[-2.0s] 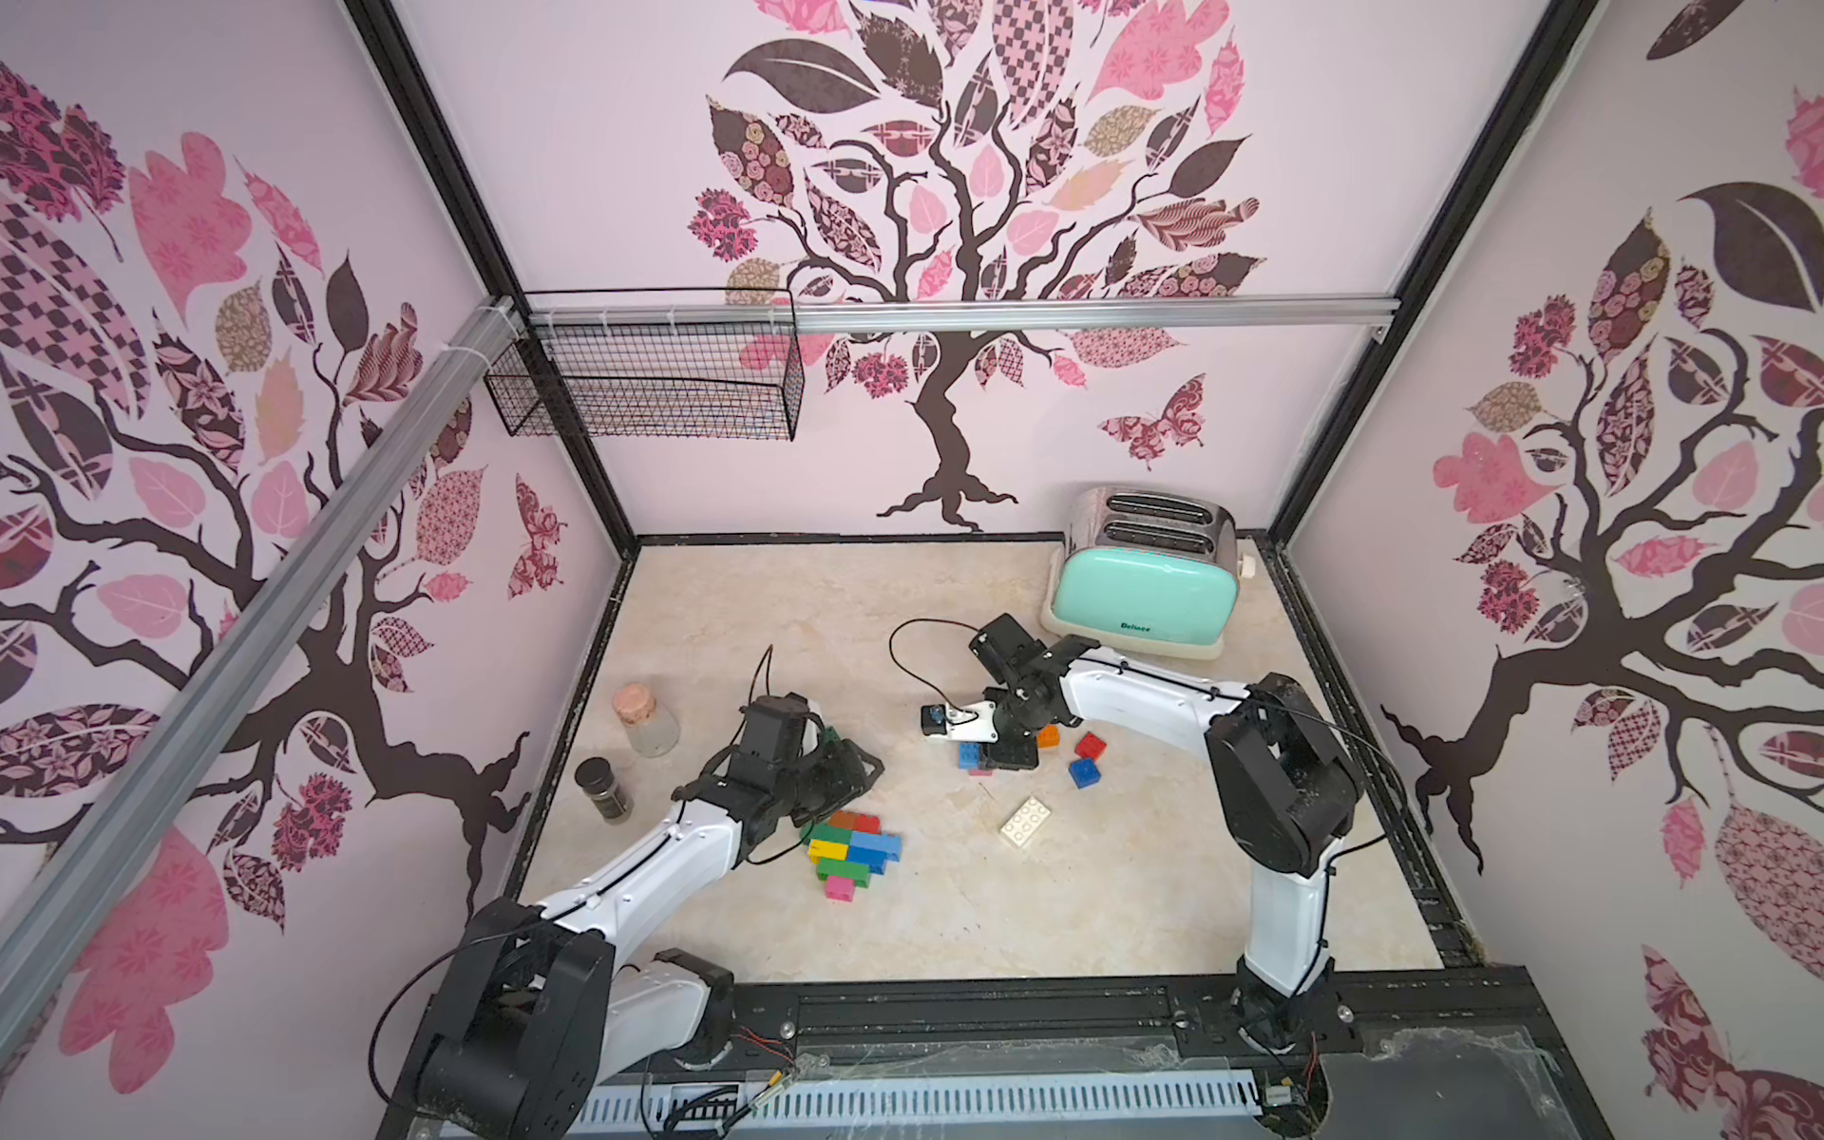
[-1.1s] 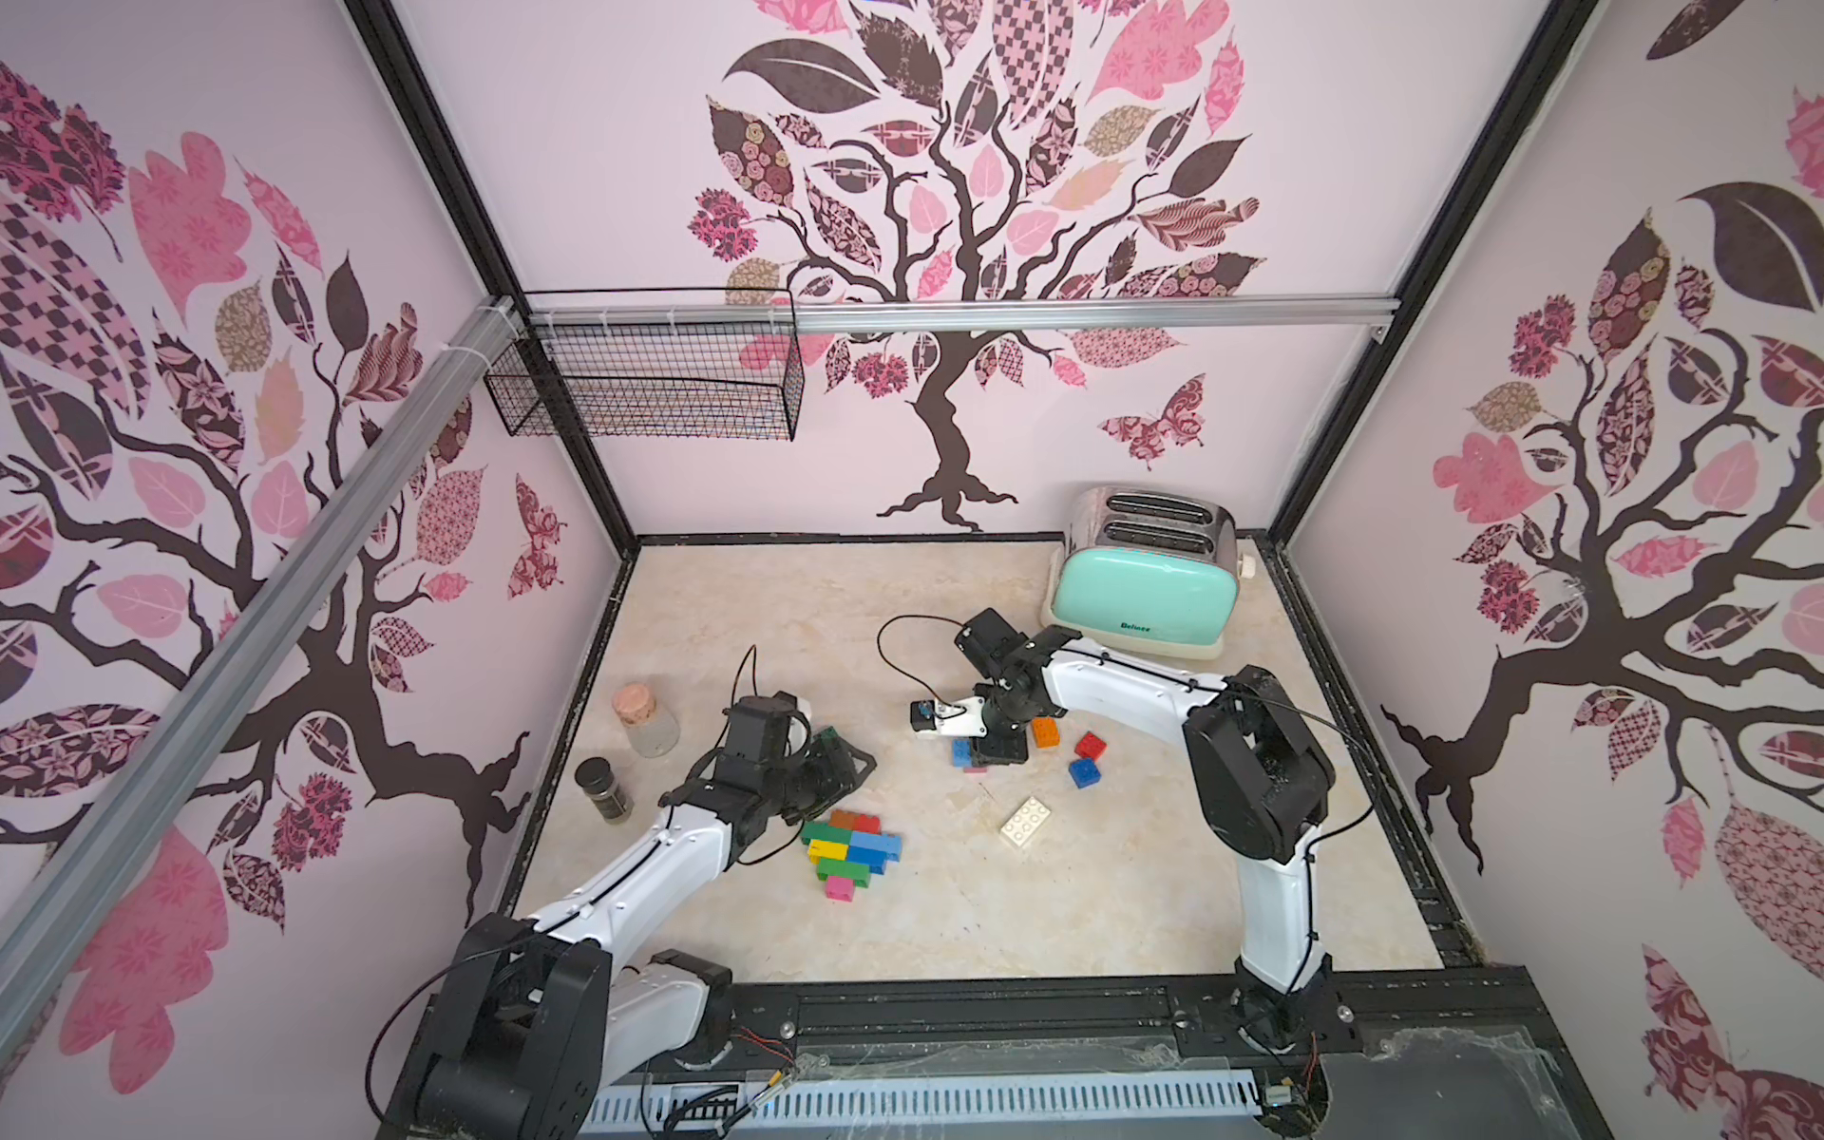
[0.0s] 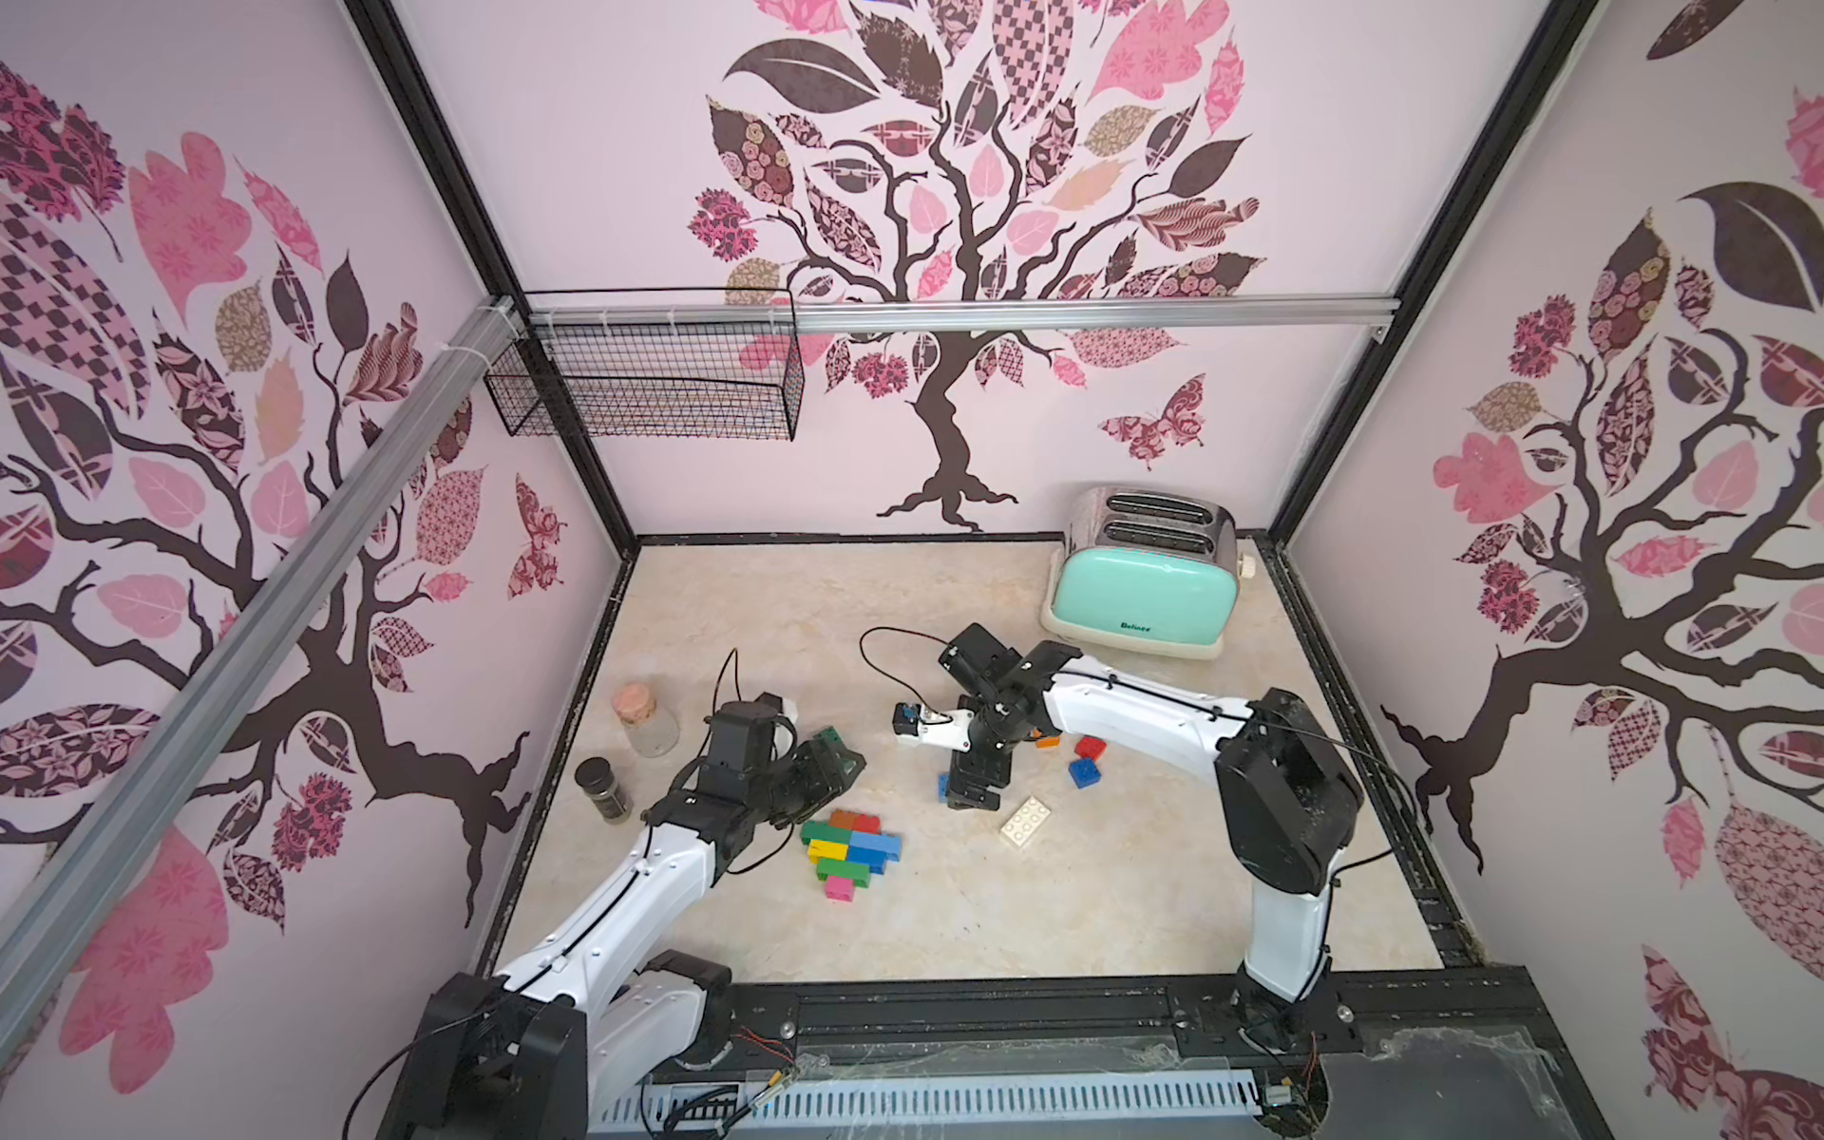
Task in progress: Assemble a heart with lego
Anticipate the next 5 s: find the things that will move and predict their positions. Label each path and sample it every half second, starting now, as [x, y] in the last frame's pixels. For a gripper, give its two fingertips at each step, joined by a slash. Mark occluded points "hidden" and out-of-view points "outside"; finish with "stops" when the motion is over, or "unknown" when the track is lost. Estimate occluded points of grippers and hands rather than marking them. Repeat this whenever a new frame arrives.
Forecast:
orange lego brick: [1046, 732] [1046, 732] hidden [1046, 732] [1046, 732] [1046, 732] [1049, 732] hidden [1008, 780] [993, 778] [989, 778]
robot's left gripper: [839, 780]/[863, 761] [834, 781]/[859, 762] [831, 780]/[856, 761] [829, 779]/[855, 759] [829, 781]/[855, 762] [830, 783]/[855, 763] [831, 785]/[857, 765] [853, 786]/[877, 767] [895, 795]/[918, 779] [924, 797]/[946, 783] [936, 795]/[955, 782]
robot's right gripper: [952, 804]/[958, 737] [970, 712]/[1015, 659] [996, 702]/[1048, 666] [1010, 702]/[1067, 682] [1030, 719]/[1070, 703] [1027, 714]/[1056, 702] [1033, 718]/[1051, 710] [1003, 735]/[1015, 718] [1005, 792]/[1007, 768] [986, 787]/[985, 764] [984, 785]/[983, 762]

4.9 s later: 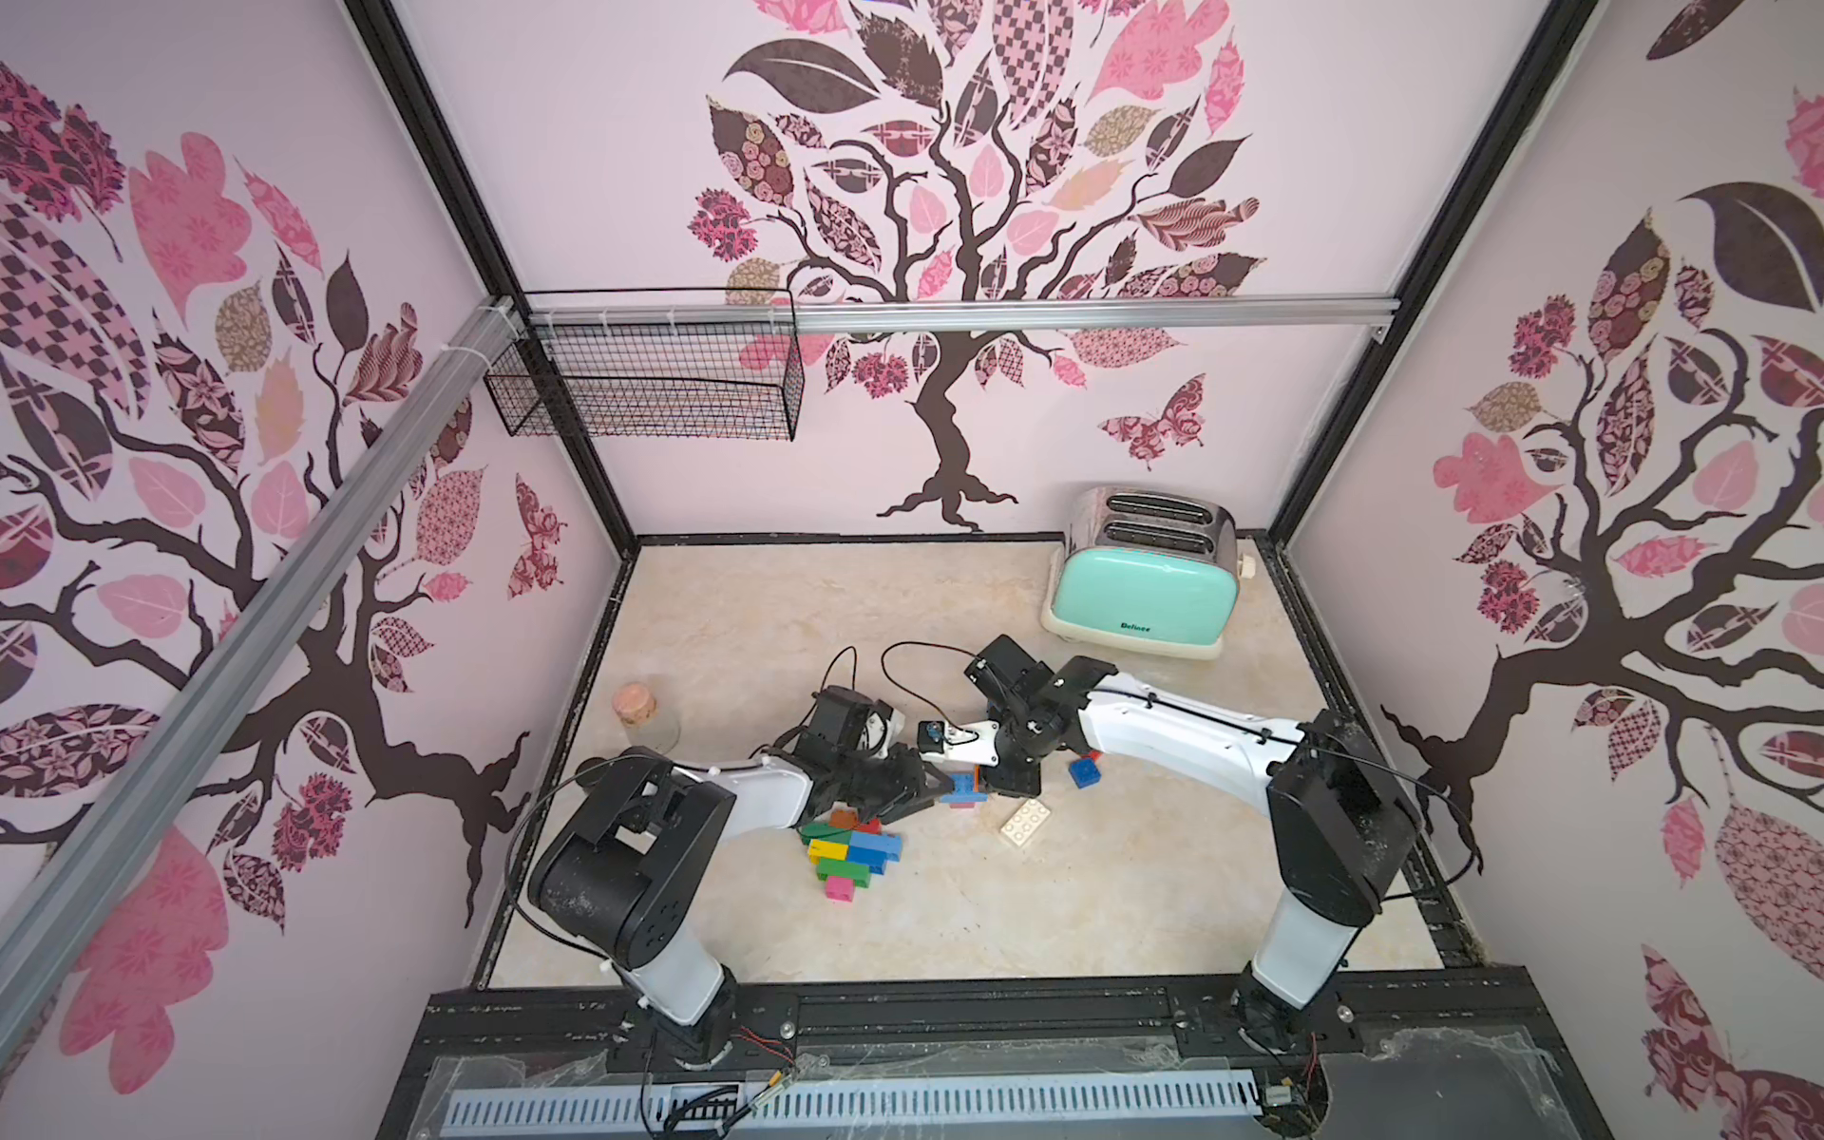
robot's left gripper: [933, 799]/[952, 786] [943, 793]/[958, 781] [942, 792]/[956, 781] [942, 792]/[956, 781] [943, 792]/[957, 782] [943, 792]/[957, 782] [938, 794]/[955, 781] [929, 793]/[950, 778] [909, 779]/[931, 764] [893, 773]/[914, 757] [886, 779]/[907, 763]
robot's right gripper: [982, 785]/[981, 762] [979, 783]/[978, 761] [978, 784]/[974, 762] [978, 786]/[975, 764] [978, 789]/[976, 767] [976, 788]/[974, 766] [973, 790]/[972, 764] [965, 778]/[973, 707] [1018, 672]/[1075, 629] [988, 697]/[1033, 675] [986, 711]/[1024, 692]

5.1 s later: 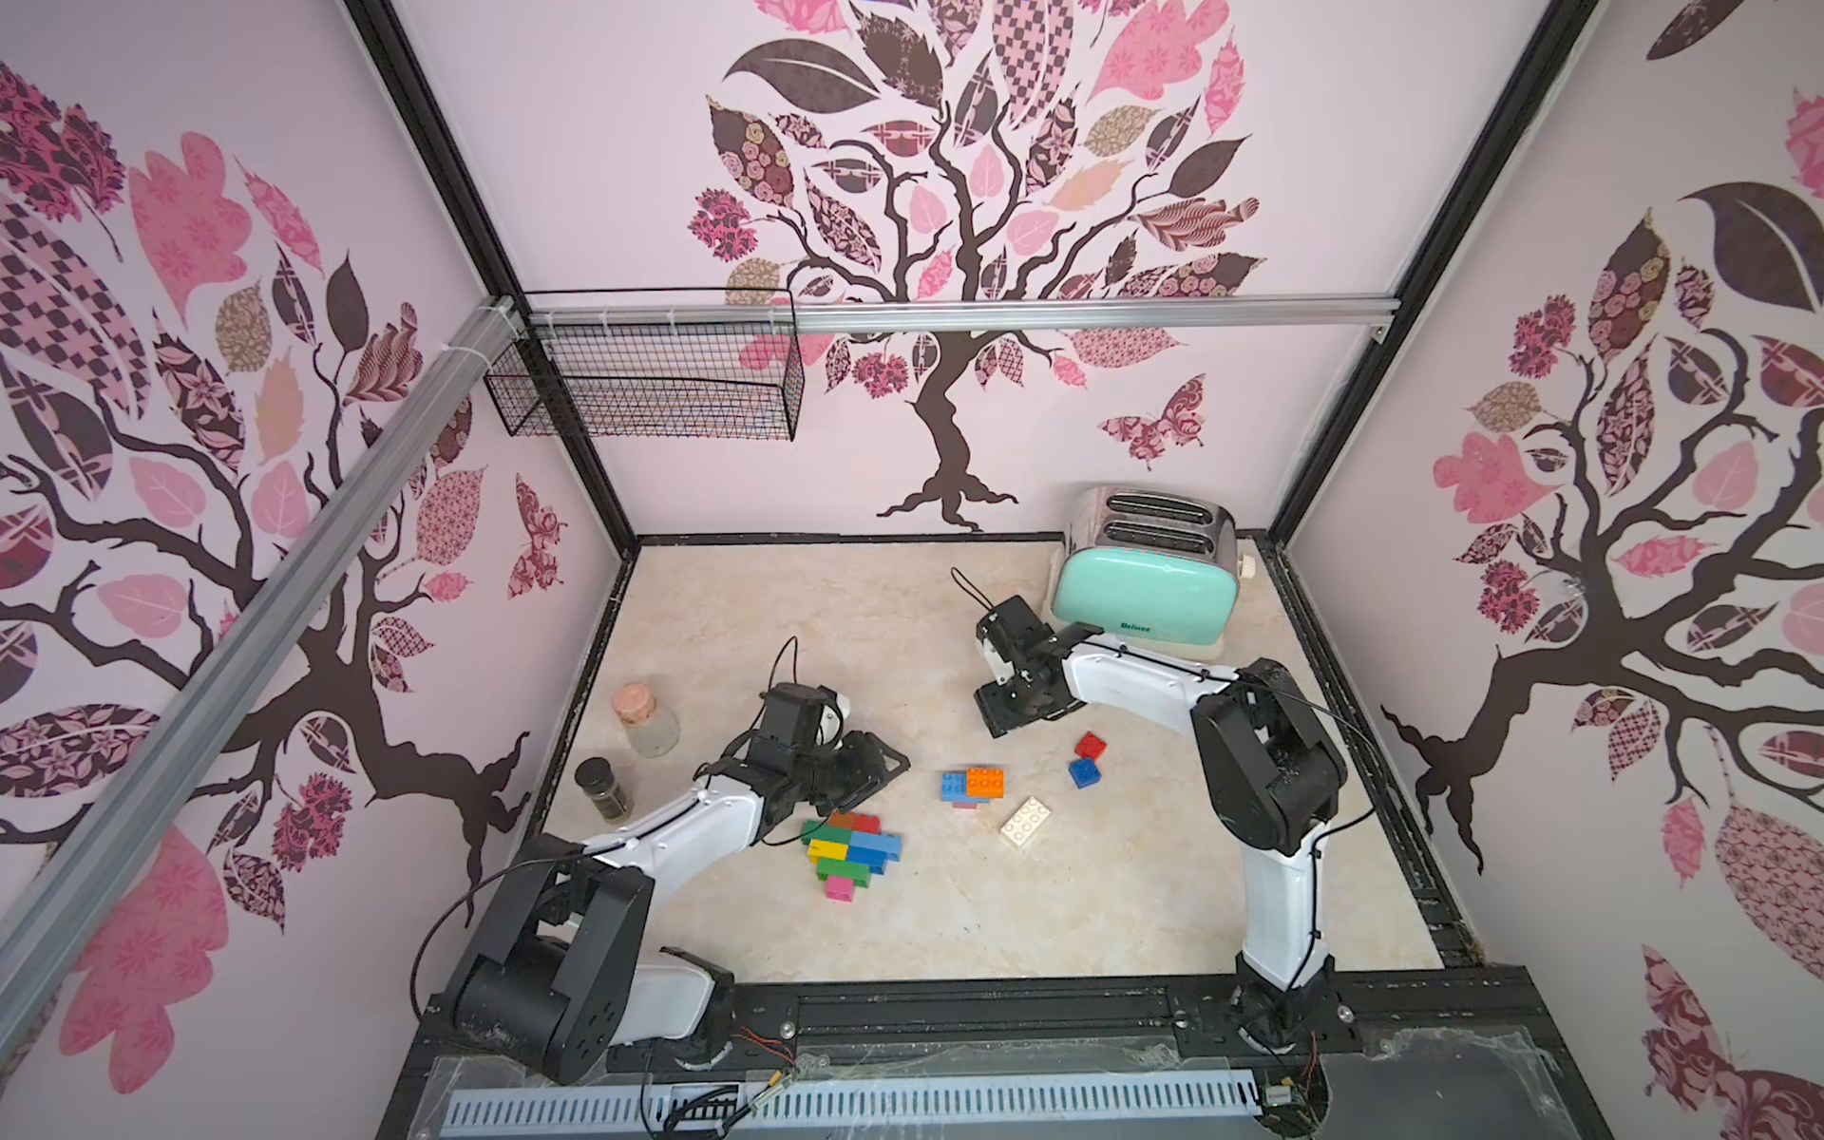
dark blue lego brick: hidden hidden hidden hidden [966, 721] [943, 787] stops
robot's left gripper: [886, 779]/[907, 763] [885, 782]/[906, 766] [884, 783]/[905, 767] [882, 784]/[903, 769] [867, 782]/[888, 765] [835, 773]/[854, 755] stops
robot's right gripper: [984, 715]/[1019, 698] [987, 713]/[1013, 700] [992, 715]/[1011, 706] [991, 715]/[1008, 703] [967, 729]/[977, 709] [946, 795]/[950, 772] stops

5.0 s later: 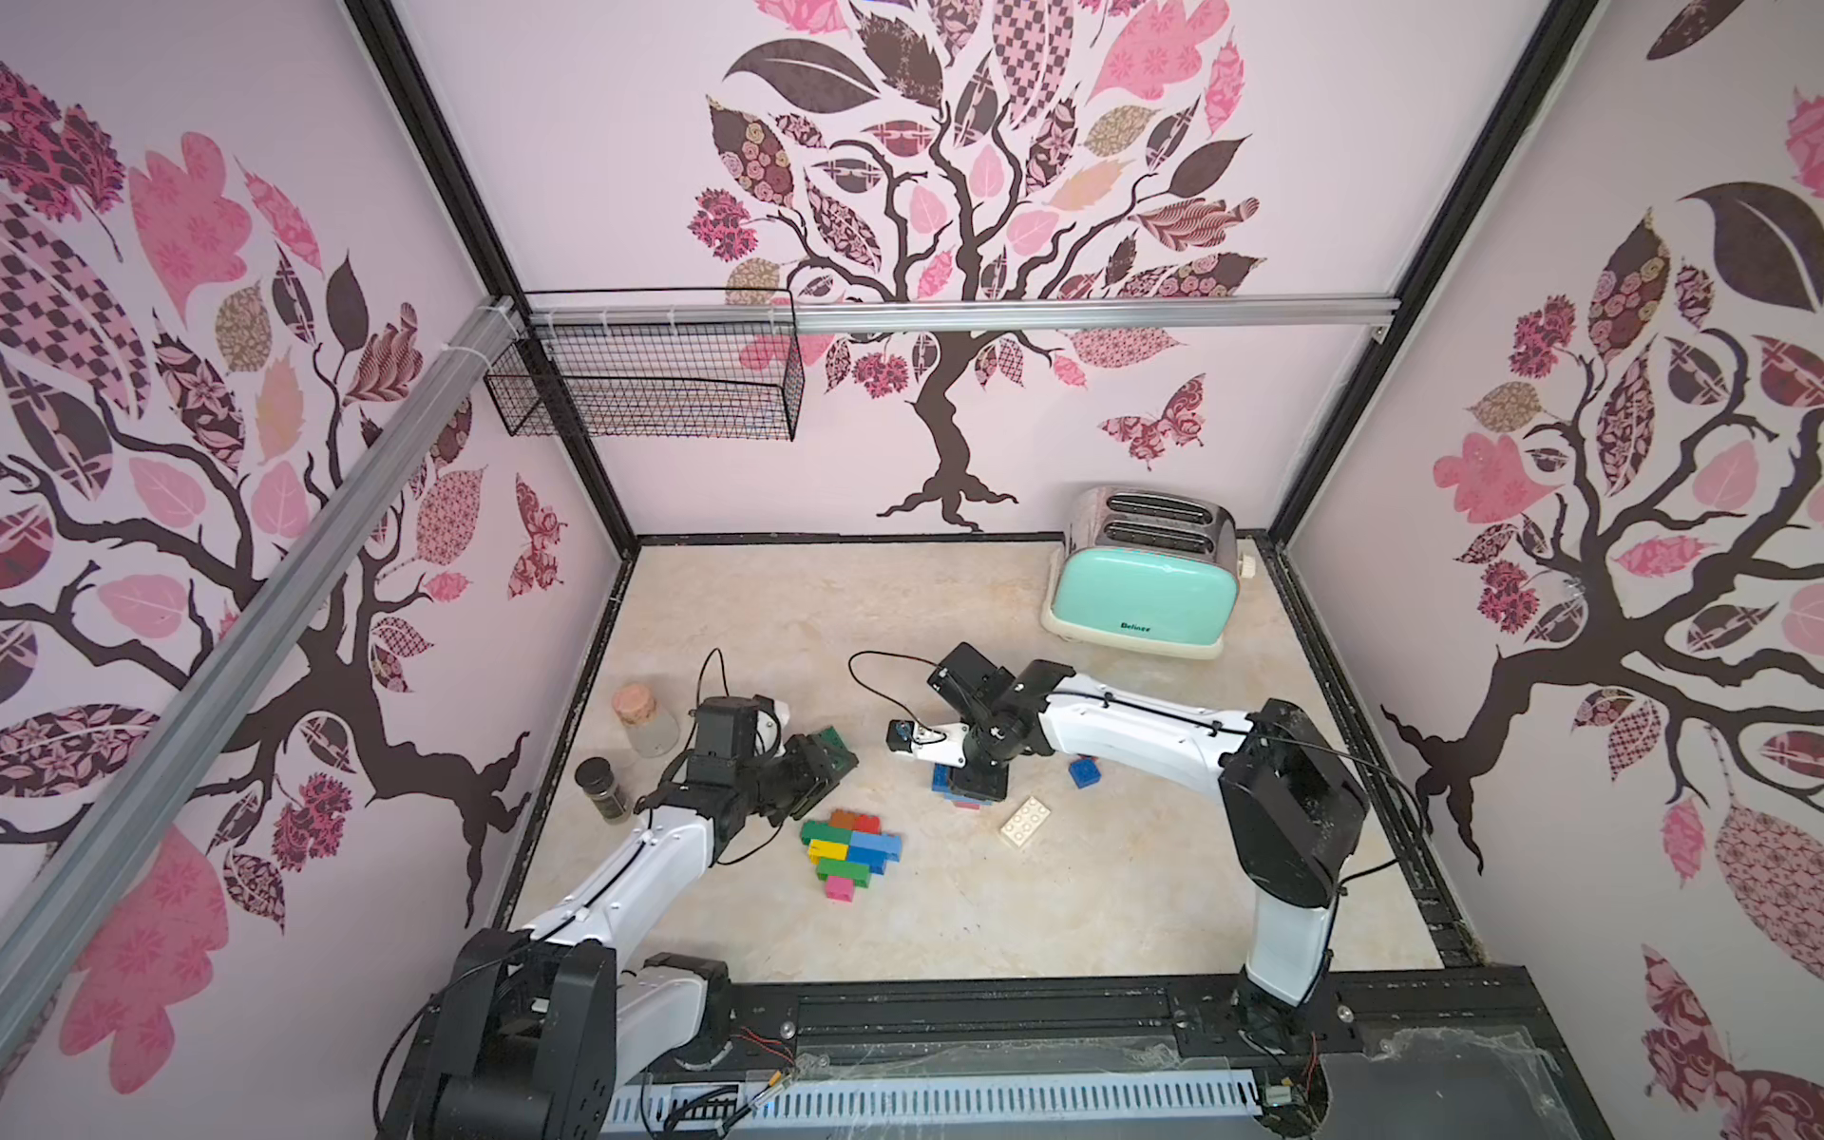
robot's right gripper: [954, 787]/[955, 764] [956, 786]/[958, 763] [956, 785]/[959, 763] [957, 781]/[961, 759] [953, 781]/[963, 738] [975, 737]/[1001, 697] [1021, 800]/[1059, 781] [1022, 837]/[1063, 829] [1000, 830]/[1043, 823] [1011, 818]/[1054, 807] [1020, 828]/[1065, 812]

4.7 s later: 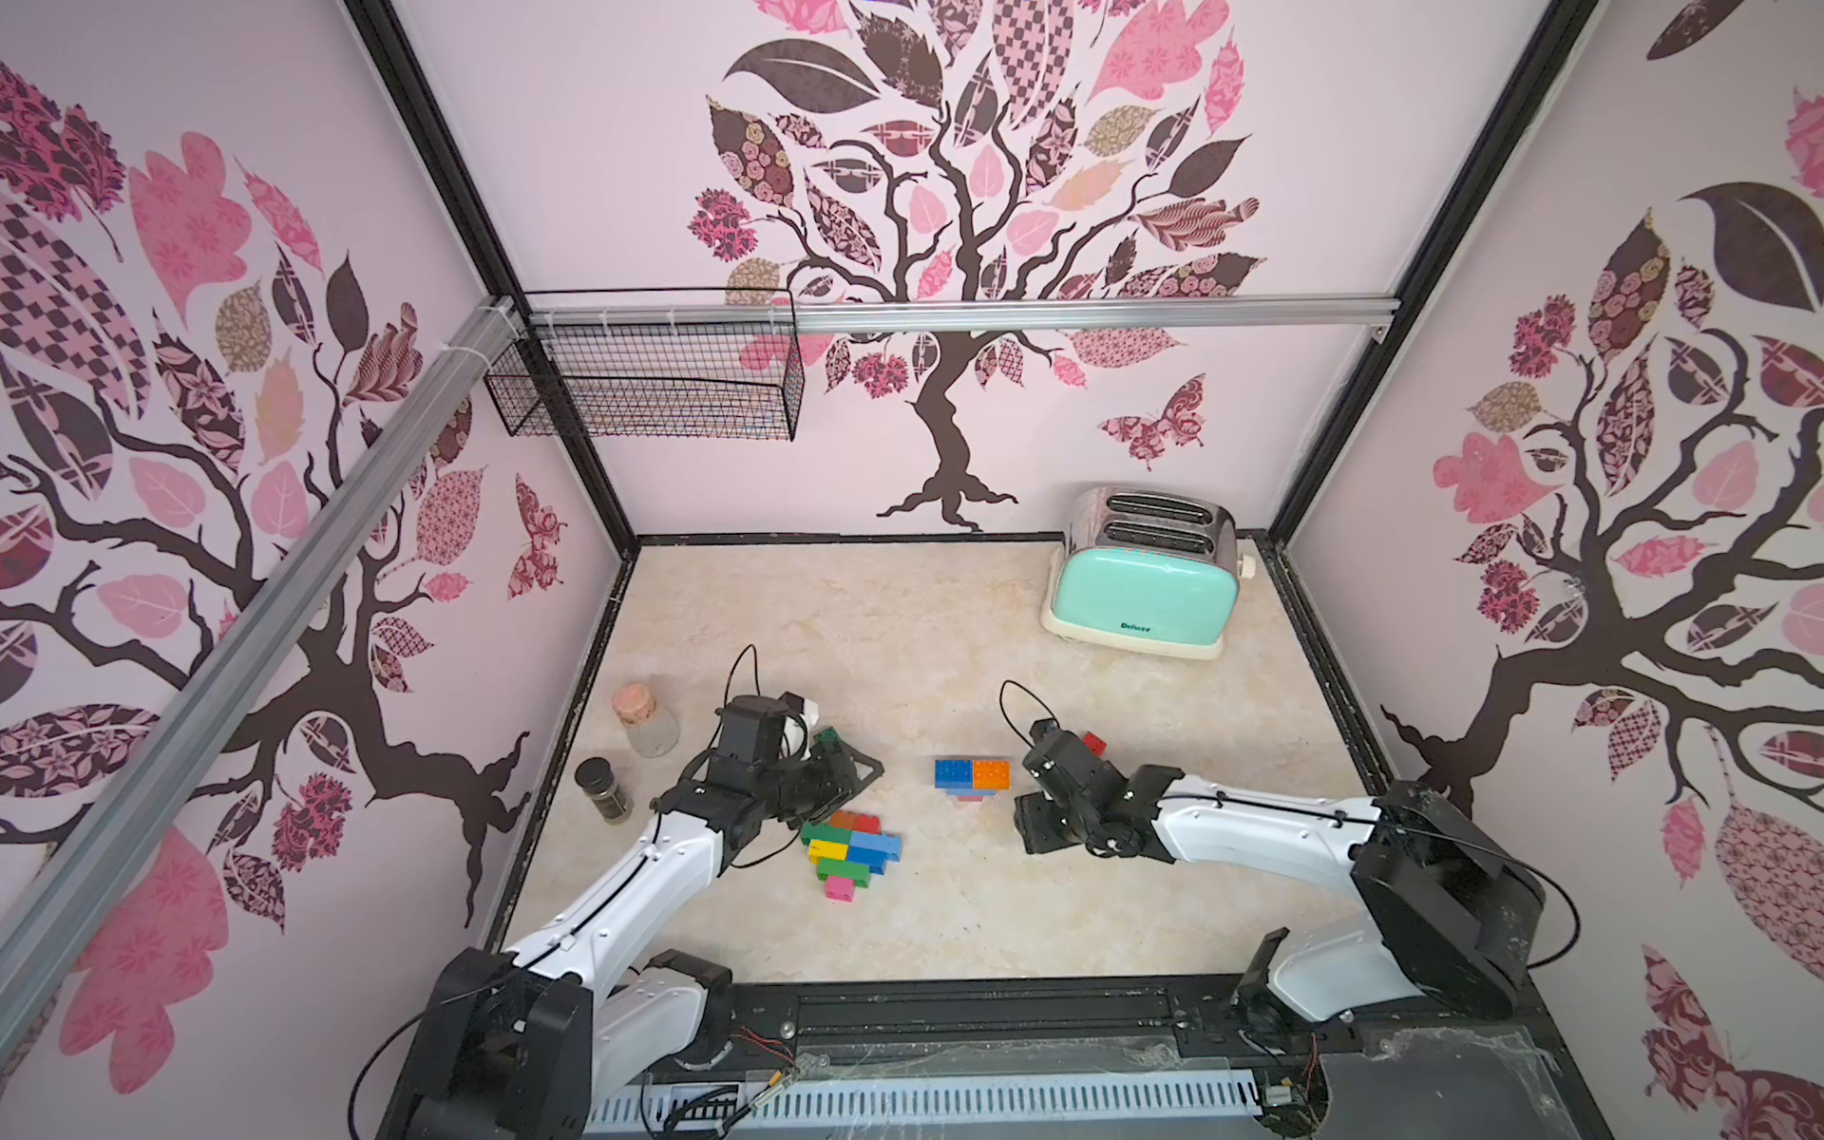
robot's left gripper: [860, 785]/[881, 769] [860, 785]/[881, 769] [860, 786]/[881, 770] [860, 785]/[881, 769] [860, 786]/[881, 770] [862, 780]/[883, 764] [862, 779]/[883, 763] [865, 782]/[885, 765] [894, 787]/[918, 770] [927, 784]/[950, 768] [946, 787]/[967, 773]
robot's right gripper: [1018, 819]/[1056, 807] [1012, 818]/[1060, 805] [1016, 814]/[1068, 813] [1023, 812]/[1056, 806] [1038, 849]/[1063, 835] [1029, 843]/[1061, 824] [1030, 831]/[1056, 815] [1032, 829]/[1050, 817] [1035, 770]/[1050, 753] [1002, 744]/[1012, 723] [997, 772]/[1001, 750]

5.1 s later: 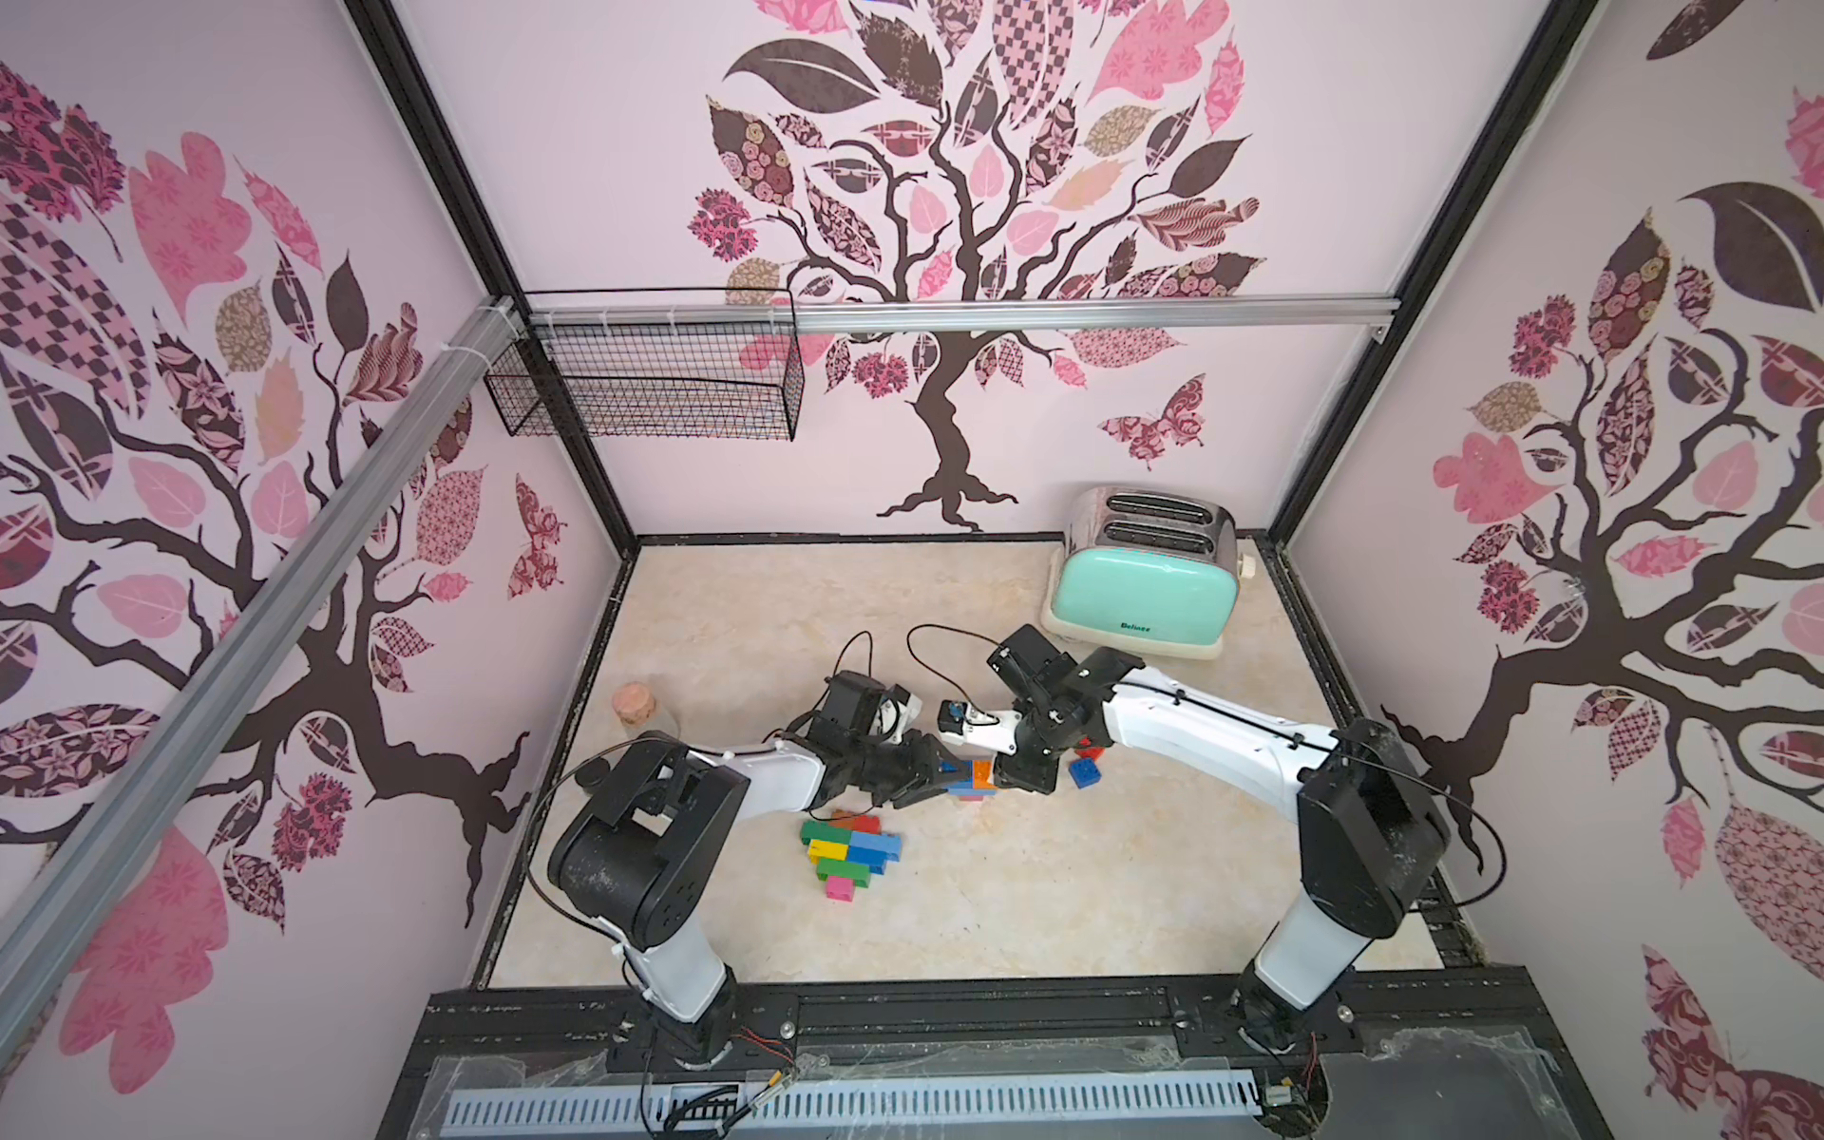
light blue lego brick: [969, 781] [969, 781] [971, 779] [971, 777] [969, 775] [968, 775] [966, 775] [965, 775] [966, 775] [985, 775] [1009, 775]
orange lego brick: [992, 775] [992, 775] [992, 774] [992, 772] [992, 772] [991, 769] [989, 769] [988, 771] [989, 772] [1013, 775] [1040, 778]
dark blue lego brick: [955, 772] [955, 772] [956, 771] [958, 769] [957, 767] [954, 767] [952, 767] [951, 767] [954, 766] [982, 763] [1015, 761]
white lego brick: hidden hidden hidden [1000, 764] [1000, 763] [995, 761] [992, 761] [991, 762] [995, 763] [1023, 767] [1052, 775]
robot's left gripper: [947, 785]/[967, 772] [948, 784]/[967, 770] [950, 781]/[969, 769] [951, 780]/[969, 768] [949, 780]/[967, 768] [944, 779]/[961, 767] [940, 778]/[958, 766] [938, 782]/[959, 768] [931, 780]/[956, 763] [902, 758]/[929, 741] [850, 770]/[881, 751]
robot's right gripper: [998, 779]/[1002, 756] [992, 768]/[993, 745] [995, 769]/[991, 746] [990, 770]/[985, 748] [988, 772]/[983, 750] [982, 773]/[979, 751] [976, 776]/[972, 748] [970, 778]/[966, 708] [964, 719]/[992, 645] [965, 737]/[1002, 677] [976, 724]/[1020, 674]

